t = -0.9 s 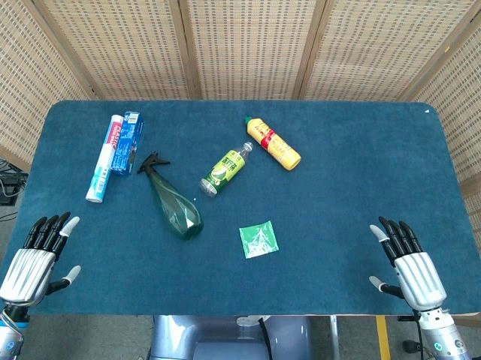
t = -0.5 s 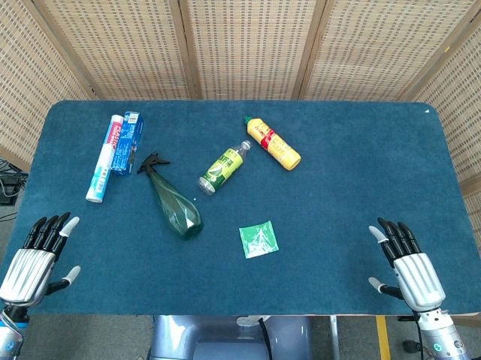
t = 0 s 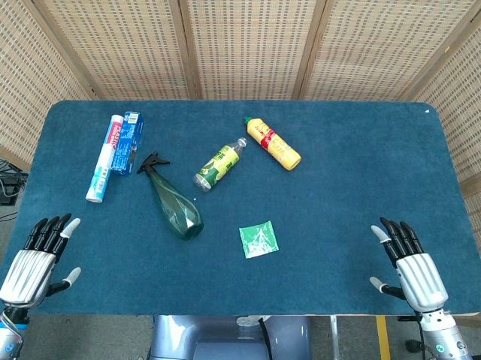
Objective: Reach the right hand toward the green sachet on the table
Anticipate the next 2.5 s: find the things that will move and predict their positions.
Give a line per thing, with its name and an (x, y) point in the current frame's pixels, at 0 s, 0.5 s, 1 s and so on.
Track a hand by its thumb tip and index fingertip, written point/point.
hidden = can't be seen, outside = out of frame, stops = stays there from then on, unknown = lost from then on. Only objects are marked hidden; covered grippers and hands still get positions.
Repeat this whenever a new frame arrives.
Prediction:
left hand: (79, 268)/(79, 220) (77, 265)/(74, 217) (70, 259)/(68, 214) (64, 253)/(63, 211) stops
right hand: (371, 278)/(372, 227) (371, 277)/(373, 226) (351, 270)/(341, 232) (323, 266)/(307, 239) (297, 259)/(281, 237) (281, 255)/(269, 236)

